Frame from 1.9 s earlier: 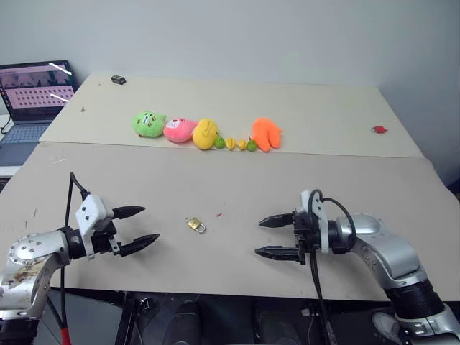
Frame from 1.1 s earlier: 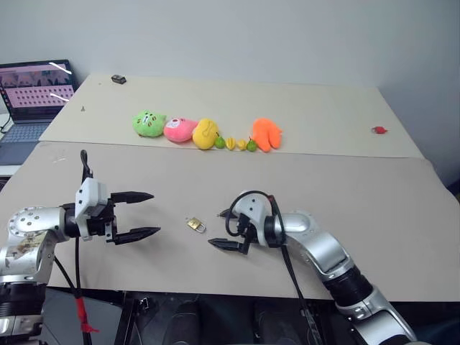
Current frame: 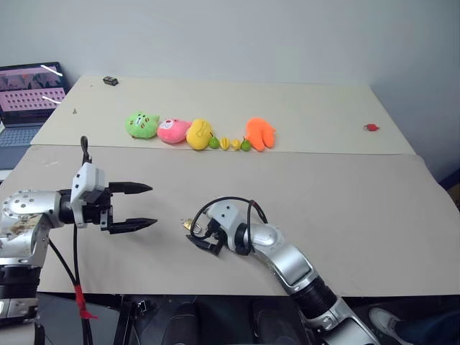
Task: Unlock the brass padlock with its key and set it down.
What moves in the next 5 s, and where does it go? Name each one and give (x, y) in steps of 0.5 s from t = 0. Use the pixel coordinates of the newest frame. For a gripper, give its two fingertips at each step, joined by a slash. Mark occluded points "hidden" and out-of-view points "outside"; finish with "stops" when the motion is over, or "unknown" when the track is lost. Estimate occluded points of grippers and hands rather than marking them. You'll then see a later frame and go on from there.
brass padlock: (192, 226) (191, 224) (197, 216) (228, 206) (232, 208) (233, 213) stops
small silver key: (183, 221) (182, 220) (188, 214) (218, 204) (219, 208) (219, 214) stops
left gripper: (152, 188)/(157, 220) (150, 188)/(156, 218) (149, 186)/(156, 216) (155, 190)/(163, 218) (179, 189)/(187, 209) (198, 199)/(204, 207) (211, 202)/(211, 207) (219, 209)/(216, 214) (216, 206)/(214, 217) (204, 193)/(205, 219) (205, 181)/(209, 211)
right gripper: (201, 218)/(185, 236) (195, 222)/(187, 230) (201, 213)/(195, 221) (232, 202)/(226, 211) (234, 202)/(231, 215) (233, 207)/(232, 221) stops

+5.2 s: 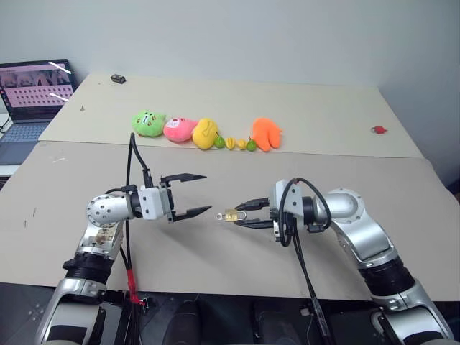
left gripper: (207, 177)/(212, 206) (200, 192)/(207, 207) (216, 204)/(213, 208) (224, 216)/(219, 220) (223, 215)/(219, 219) (222, 215)/(219, 217) (223, 215)/(221, 216) (225, 213)/(223, 215) (226, 211)/(224, 213) (227, 214)/(224, 217) (227, 218)/(223, 220)

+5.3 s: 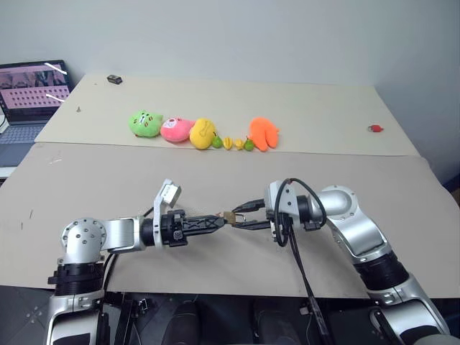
brass padlock: (232, 218) (232, 217) (232, 216) (232, 215) (231, 213) (227, 209) (226, 205) (230, 204) (234, 203) stops
small silver key: (219, 216) (219, 216) (219, 216) (218, 215) (218, 213) (213, 210) (212, 205) (216, 204) (219, 204) stops
left gripper: (227, 221)/(222, 223) (229, 217)/(224, 220) (230, 214)/(225, 218) (230, 212)/(226, 216) (228, 211)/(225, 214) (224, 206)/(220, 211) (223, 202)/(219, 206) (226, 201)/(222, 205) (230, 200)/(226, 204) stops
right gripper: (231, 211)/(231, 226) (231, 210)/(231, 225) (231, 209)/(231, 224) (231, 207)/(231, 222) (235, 203)/(234, 219) (254, 188)/(252, 209) (257, 190)/(255, 204) (249, 199)/(248, 208) (242, 207)/(241, 212) (236, 206)/(236, 209) (238, 204)/(238, 206)

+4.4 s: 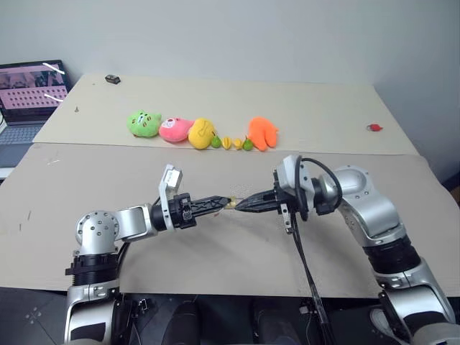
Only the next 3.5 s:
brass padlock: (234, 203) (236, 202) (231, 201) (233, 201) (233, 203) (208, 226) (206, 216) (208, 218)
small silver key: (220, 203) (221, 203) (218, 201) (219, 202) (219, 202) (197, 224) (195, 218) (198, 221)
left gripper: (231, 200)/(226, 204) (232, 199)/(228, 203) (229, 198)/(224, 202) (231, 198)/(226, 203) (230, 198)/(226, 203) (208, 221)/(206, 225) (207, 213)/(202, 217) (214, 207)/(205, 215)
right gripper: (235, 207)/(235, 209) (239, 204)/(239, 206) (234, 202)/(234, 205) (240, 193)/(239, 196) (244, 203)/(244, 206) stops

